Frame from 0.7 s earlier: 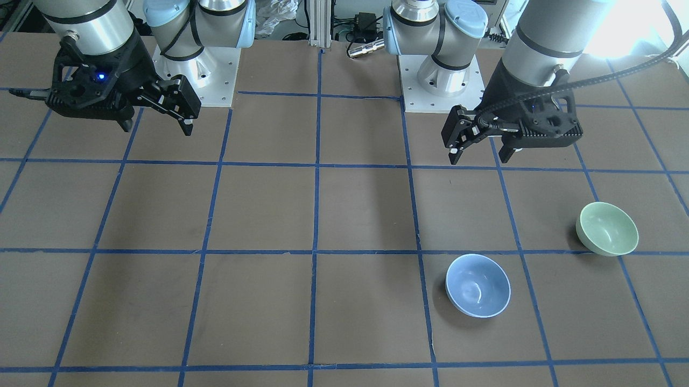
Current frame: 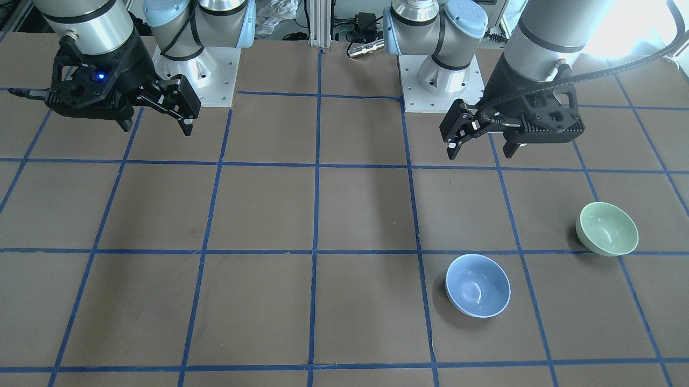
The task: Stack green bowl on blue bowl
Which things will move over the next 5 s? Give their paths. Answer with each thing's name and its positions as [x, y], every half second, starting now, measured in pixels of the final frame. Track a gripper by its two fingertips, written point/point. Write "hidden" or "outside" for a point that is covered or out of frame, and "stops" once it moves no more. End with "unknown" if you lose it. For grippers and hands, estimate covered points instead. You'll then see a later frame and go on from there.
green bowl: [607, 229] [607, 229] [607, 229] [607, 229] [607, 229] [608, 229] [609, 228] [609, 228] [609, 227] [591, 233] [537, 250]
robot's left gripper: [502, 155]/[451, 156] [526, 158]/[476, 158] [599, 170]/[556, 170] [656, 186]/[618, 182] [671, 216]/[635, 213] [658, 232]/[623, 229] [646, 233]/[619, 230] [632, 226]/[629, 226] [637, 227]/[636, 227] [601, 244]/[599, 244] [554, 252]/[552, 251]

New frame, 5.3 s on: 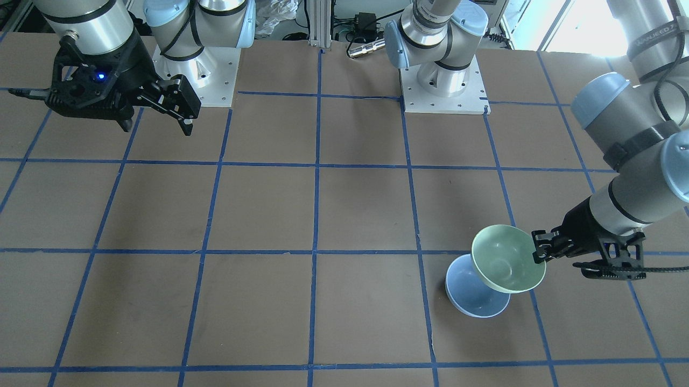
green bowl: [508, 259] [500, 273] [491, 285] [485, 281] [480, 279] stops
robot's left gripper: [538, 259]/[536, 259] [528, 278]/[526, 278] [518, 284]/[516, 284] [511, 281]/[510, 281] [508, 278]/[506, 278] [513, 281]/[505, 280] [528, 278]/[500, 276] [501, 229]/[462, 229] [489, 153]/[438, 153] [494, 137]/[441, 136] [496, 134]/[442, 133]

